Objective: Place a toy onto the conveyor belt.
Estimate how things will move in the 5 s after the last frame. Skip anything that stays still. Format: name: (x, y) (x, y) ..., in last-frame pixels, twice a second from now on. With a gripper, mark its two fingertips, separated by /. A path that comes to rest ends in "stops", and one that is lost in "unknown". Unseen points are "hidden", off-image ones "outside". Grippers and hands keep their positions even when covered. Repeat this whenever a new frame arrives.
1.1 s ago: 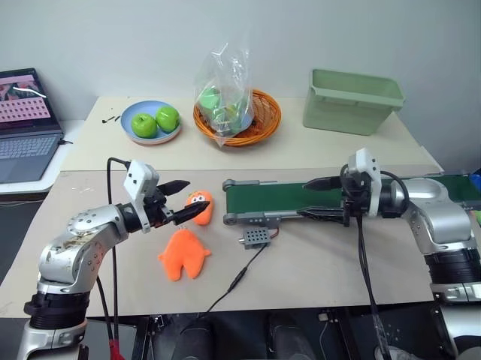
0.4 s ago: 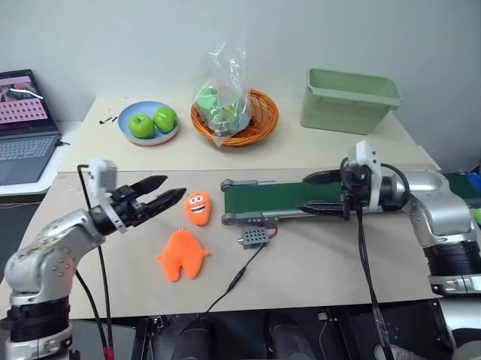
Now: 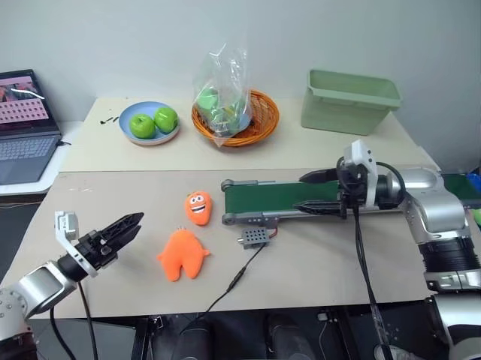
orange plush animal toy: (183, 254) (184, 254) (188, 255) (192, 237) (195, 197) (228, 182) (248, 184) (256, 189) (282, 187) (307, 184) hidden
left gripper: (141, 226)/(144, 214) (163, 256)/(169, 239) (177, 262)/(185, 244) (185, 242)/(189, 239) (189, 198)/(192, 202) (224, 175)/(224, 183) (247, 179)/(245, 186) (252, 187)/(247, 196) (226, 172)/(234, 189) (201, 157)/(221, 182) (195, 165)/(215, 187)
right gripper: (299, 178)/(292, 205) (298, 178)/(292, 205) (302, 176)/(295, 203) (303, 175)/(296, 203) (303, 175)/(296, 203) (303, 175)/(294, 202) (307, 175)/(298, 202) (310, 175)/(301, 202) (310, 170)/(300, 197) (309, 164)/(299, 192) (306, 162)/(297, 191)

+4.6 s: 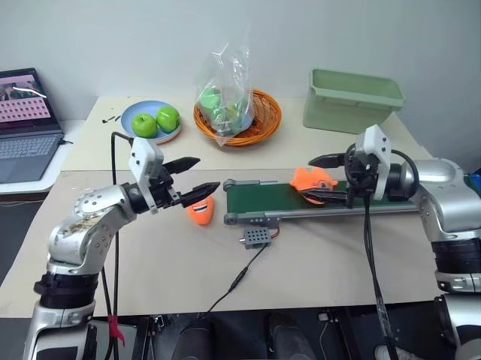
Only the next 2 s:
orange plush animal toy: (313, 184) hidden hidden hidden (456, 181)
left gripper: (200, 159)/(220, 183) (194, 167)/(213, 189) (188, 174)/(206, 194) (185, 179)/(203, 198) (185, 181)/(203, 201)

